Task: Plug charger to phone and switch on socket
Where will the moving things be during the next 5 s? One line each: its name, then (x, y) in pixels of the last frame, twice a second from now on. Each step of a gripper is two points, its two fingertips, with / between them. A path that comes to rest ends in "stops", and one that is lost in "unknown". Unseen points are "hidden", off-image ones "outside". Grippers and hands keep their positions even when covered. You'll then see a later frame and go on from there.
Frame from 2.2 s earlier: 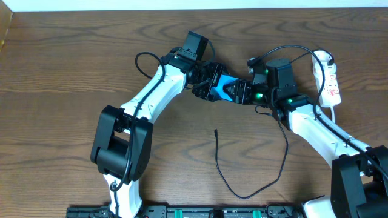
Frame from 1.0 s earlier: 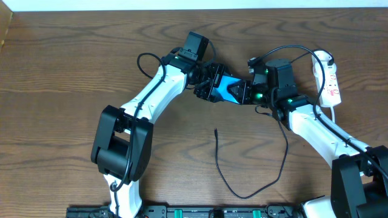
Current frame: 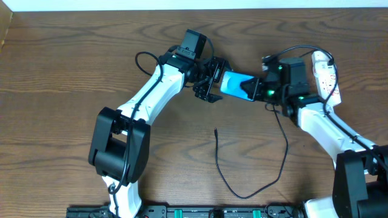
blue-screen smartphone: (244, 87) (240, 76) (237, 64) (233, 59) (230, 59) (229, 58) (226, 58) (226, 58) (226, 61) (198, 63) (170, 65)
robot's left gripper: (222, 95)/(231, 71) (209, 73)/(220, 46) (209, 66)/(218, 38) (210, 63)/(218, 37) (211, 61)/(217, 40) (213, 53)/(215, 46) (213, 51)/(215, 45) (214, 48)/(214, 46) (212, 51)/(213, 49) (195, 44)/(196, 43) (172, 51)/(172, 51)
robot's right gripper: (242, 84)/(242, 84) (253, 68)/(253, 68) (240, 63)/(240, 63) (235, 58)/(235, 58) (229, 58)/(229, 58) (228, 57)/(228, 57) (225, 57)/(225, 57) (225, 56)/(225, 56) (228, 43)/(221, 72) (243, 56)/(243, 73) (227, 84)/(239, 97)

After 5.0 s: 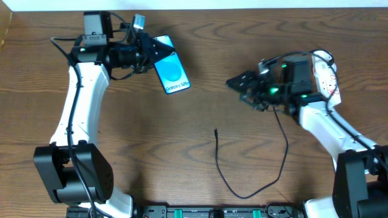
blue-screen smartphone: (170, 65) (164, 65) (164, 65) (162, 65) (162, 65) (162, 65) (162, 65) (162, 65) (162, 65) (162, 58) (162, 45)
black charging cable: (286, 151) (286, 151) (286, 151) (286, 151) (286, 151) (286, 151) (286, 151) (286, 151) (286, 151) (281, 145) (272, 137)
robot's left gripper: (172, 51)/(172, 51) (166, 51)/(167, 51) (166, 52)/(167, 51) (164, 52)/(165, 52) (164, 52)/(164, 52) (164, 52)/(164, 52) (164, 52)/(164, 52) (164, 52)/(164, 52) (164, 52)/(164, 52) (165, 48)/(166, 48) (166, 28)/(166, 28)
robot's right gripper: (227, 84)/(239, 97) (210, 120)/(234, 126) (204, 134)/(229, 135) (203, 138)/(227, 139) (208, 140)/(221, 140) (209, 137)/(222, 137) (213, 138)/(218, 138) (214, 138)/(217, 138) (217, 137)/(217, 137) (198, 120)/(198, 120) (188, 101)/(188, 101)

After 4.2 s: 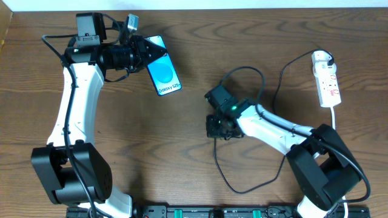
blue-screen smartphone: (162, 65) (162, 53) (162, 40) (162, 27) (162, 27) (165, 29) (171, 30) (173, 31) (175, 31) stops
black charging cable: (286, 150) (277, 142) (269, 134) (260, 126) (258, 121) stops
robot's left gripper: (164, 52)/(164, 52) (167, 40)/(167, 40) (165, 19)/(165, 18) (163, 6)/(163, 5) (163, 6)/(164, 6) (168, 7)/(168, 7) (175, 9)/(176, 9) (176, 9)/(176, 9) (179, 10)/(179, 9) (179, 10)/(179, 9) (182, 10)/(182, 10)
robot's right gripper: (214, 132)/(214, 132) (193, 110)/(193, 110) (185, 97)/(185, 97) (183, 88)/(183, 88) (191, 76)/(191, 76) stops

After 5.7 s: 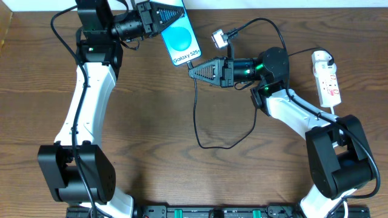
blue-screen smartphone: (178, 32) (178, 35) (167, 35) (158, 46) (155, 74) (174, 81) (190, 87) (201, 92) (210, 98) (220, 105) (222, 109)
black charging cable: (255, 121) (255, 121) (252, 122) (251, 125) (249, 129) (258, 132) (264, 137) (268, 142) (274, 146) (280, 150) (283, 151)
robot's left gripper: (182, 11)/(182, 10) (184, 13)/(184, 13) (170, 15)/(170, 14) (159, 33)/(160, 33) (155, 63)/(156, 62) (175, 73)/(176, 73) (194, 77)/(195, 77) (206, 81)/(207, 81) (213, 92)/(214, 92) (226, 95)/(226, 95) (225, 101)/(226, 101)
robot's right gripper: (191, 73)/(191, 73) (191, 70)/(190, 68) (194, 67)/(193, 62) (198, 68)/(206, 75) (208, 85)/(224, 93) (219, 87)/(236, 96) (228, 83)/(246, 94) (239, 64)/(260, 73) (249, 55)/(272, 64) stops

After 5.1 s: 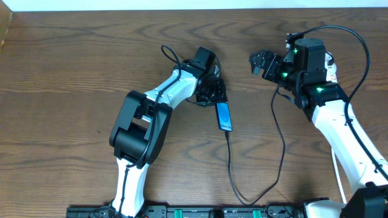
robot's left gripper: (225, 101)/(226, 101) (225, 101)/(226, 101) (224, 102)/(227, 100) (222, 103)/(228, 100) (221, 104)/(227, 102) (219, 104)/(228, 101) (216, 105)/(225, 101) (210, 102)/(225, 96) (176, 88)/(194, 82) (128, 73)/(151, 67) (106, 75)/(140, 63)
robot's right gripper: (251, 57)/(274, 66) (251, 57)/(274, 67) (251, 57)/(274, 67) (251, 57)/(274, 67) (251, 58)/(274, 67) (251, 58)/(274, 67) (251, 58)/(275, 67) (251, 58)/(275, 68) (252, 58)/(276, 68) (254, 65)/(279, 75) (255, 71)/(280, 81)

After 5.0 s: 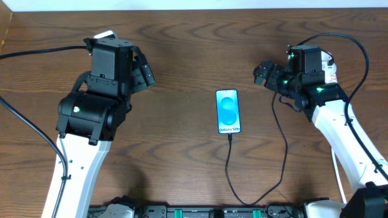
robot's right gripper: (255, 71)/(280, 81) (256, 72)/(281, 79) (327, 52)/(356, 60) (330, 66)/(355, 73) (326, 68)/(350, 73) (318, 67)/(341, 71) (314, 70)/(336, 76) (313, 70)/(334, 77) (312, 69)/(333, 76) (310, 67)/(331, 74) (311, 65)/(332, 71)

